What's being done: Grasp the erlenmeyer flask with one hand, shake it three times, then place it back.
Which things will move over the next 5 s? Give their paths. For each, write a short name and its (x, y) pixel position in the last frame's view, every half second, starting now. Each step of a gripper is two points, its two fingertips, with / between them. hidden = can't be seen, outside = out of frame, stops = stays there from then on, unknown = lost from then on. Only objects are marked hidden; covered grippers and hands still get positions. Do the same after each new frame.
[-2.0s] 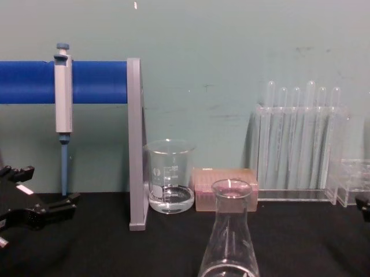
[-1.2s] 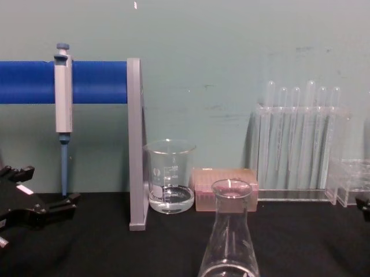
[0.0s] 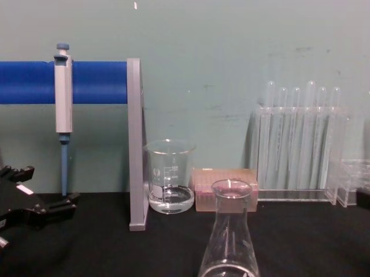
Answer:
robot's right gripper: (362, 195)/outside (329, 213)/(359, 183) (292, 228)/(317, 198) (259, 230)/(283, 200) (233, 224)/(258, 195) (221, 220)/(246, 192) (213, 219)/(238, 192) (209, 219)/(234, 191) (209, 219)/(234, 191) (210, 219)/(234, 191) (212, 215)/(230, 194)

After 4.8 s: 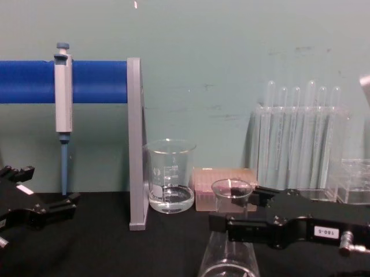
glass erlenmeyer flask: (230, 254) (230, 254) (230, 254) (237, 232) (255, 189) (276, 160) (297, 131) (229, 139) (206, 143) (266, 135) (266, 138)
robot's right gripper: (210, 217)/(232, 192) (216, 211)/(227, 198) (216, 210)/(227, 198) (217, 202)/(229, 190) (257, 120)/(274, 113) (298, 75)/(318, 70) (294, 83)/(315, 78) (222, 88)/(241, 82) (186, 93)/(205, 85) (253, 86)/(272, 80) (317, 87)/(337, 82)

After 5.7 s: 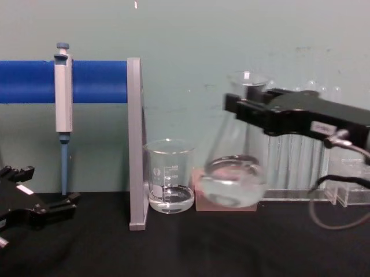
glass erlenmeyer flask: (238, 146) (205, 148) (229, 145) (298, 141) (316, 145) (265, 154) (222, 162) (212, 164) (214, 169) (216, 175) (219, 194)
robot's right gripper: (232, 98)/(250, 92) (187, 99)/(205, 92) (216, 97)/(234, 89) (298, 96)/(317, 90) (315, 99)/(334, 94) (258, 105)/(276, 99) (211, 114)/(229, 107) (200, 116)/(217, 108) (203, 121)/(220, 113) (205, 127)/(221, 119) (206, 144)/(222, 135)

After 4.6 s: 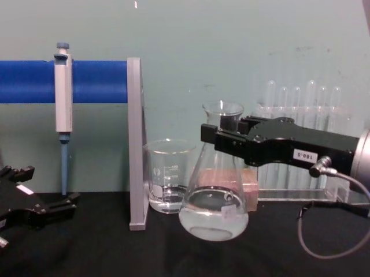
glass erlenmeyer flask: (216, 177) (220, 199) (225, 222) (223, 230) (220, 237) (219, 242) (217, 246) stops
robot's right gripper: (205, 128)/(221, 120) (206, 151)/(222, 142) (210, 175)/(225, 165) (209, 185)/(223, 174) (205, 190)/(220, 180) (204, 195)/(219, 184) (203, 200)/(217, 189) (203, 203)/(218, 193) stops

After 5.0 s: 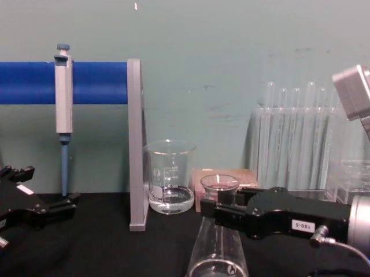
robot's right gripper: (204, 205)/(218, 195) (200, 212)/(221, 197) (196, 213)/(227, 191) (196, 213)/(227, 191) (207, 229)/(237, 205) (257, 253)/(284, 230) (301, 196)/(334, 185) (287, 163)/(328, 151) (291, 198)/(333, 186) (294, 213)/(337, 201) (294, 214)/(336, 201)

